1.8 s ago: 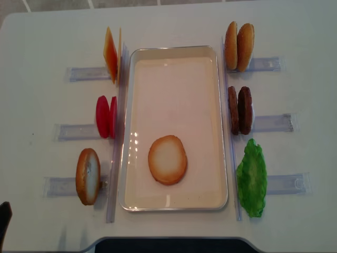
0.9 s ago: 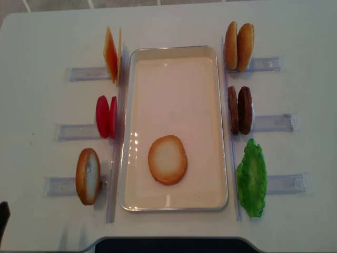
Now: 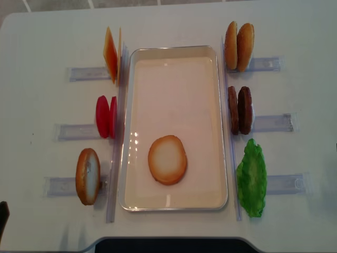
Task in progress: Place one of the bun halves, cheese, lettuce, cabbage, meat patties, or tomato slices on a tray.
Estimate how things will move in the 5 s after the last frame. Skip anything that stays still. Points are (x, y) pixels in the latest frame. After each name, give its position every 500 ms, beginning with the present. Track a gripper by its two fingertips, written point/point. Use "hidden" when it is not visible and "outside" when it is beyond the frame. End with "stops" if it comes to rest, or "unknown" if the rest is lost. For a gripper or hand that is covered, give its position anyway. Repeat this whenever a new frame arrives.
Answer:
green lettuce leaf: (254, 177) (254, 177) (254, 177) (254, 177) (254, 177) (254, 177) (255, 179) (259, 175) (237, 172) (191, 178) (150, 183)
right gripper: outside (290, 193)/(303, 203) (277, 179)/(296, 190) (266, 174)/(283, 184) (255, 168)/(271, 178) (244, 163)/(259, 172) (245, 163)/(254, 167) (254, 158)/(259, 161) (237, 157)/(240, 161) (194, 163)/(197, 167) (154, 168)/(156, 173)

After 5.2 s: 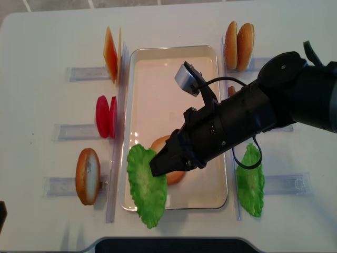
green lettuce leaf: (147, 185) (159, 168) (162, 163) (161, 160) (161, 156) (162, 155) (163, 156) stops
right gripper: (152, 170)/(154, 175) (163, 155)/(165, 159) (166, 151)/(168, 155) (166, 147)/(169, 152) (167, 144)/(169, 148) (174, 141)/(178, 145) (185, 139)/(195, 143) (197, 136)/(212, 141) (236, 148)/(250, 154) (299, 117)/(308, 138) (317, 112)/(326, 138)

